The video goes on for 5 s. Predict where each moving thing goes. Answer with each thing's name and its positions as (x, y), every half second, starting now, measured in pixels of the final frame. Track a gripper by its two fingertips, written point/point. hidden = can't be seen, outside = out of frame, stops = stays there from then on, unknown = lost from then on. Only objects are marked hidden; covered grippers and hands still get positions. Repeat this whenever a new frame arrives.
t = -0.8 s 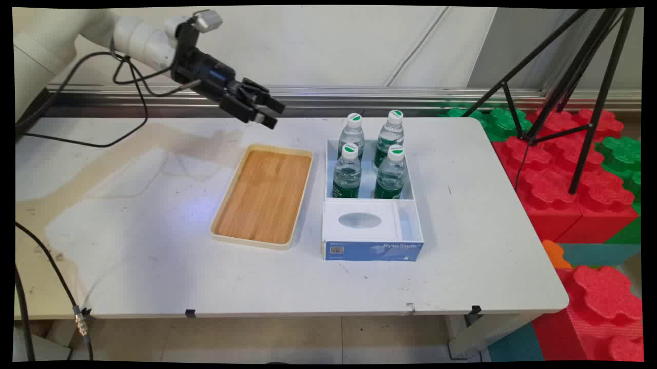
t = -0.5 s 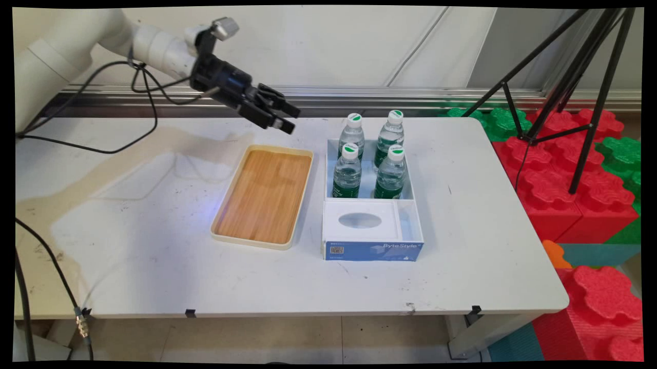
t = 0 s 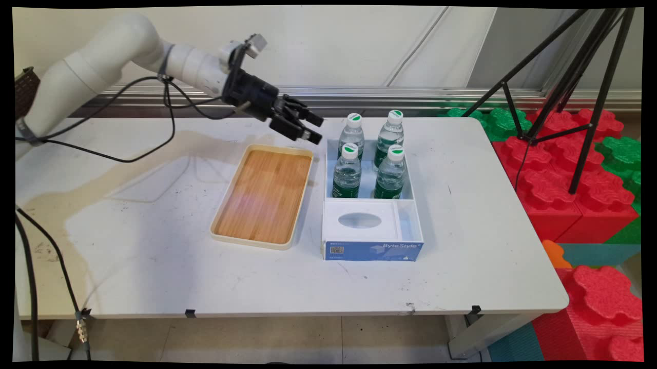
clear water bottle with green label: (351, 147) (351, 147) (351, 147) (351, 147) (353, 144) (354, 143) (355, 133) (347, 111) (330, 98) (310, 103) (298, 116)
black robot gripper: (319, 140)/(321, 122) (337, 143)/(337, 124) (342, 147)/(342, 126) (346, 150)/(347, 128) (352, 152)/(353, 130) (355, 152)/(355, 134) (362, 141)/(360, 125) (356, 117)/(355, 101) (339, 103)/(340, 88) (317, 109)/(320, 93) (303, 122)/(307, 107)

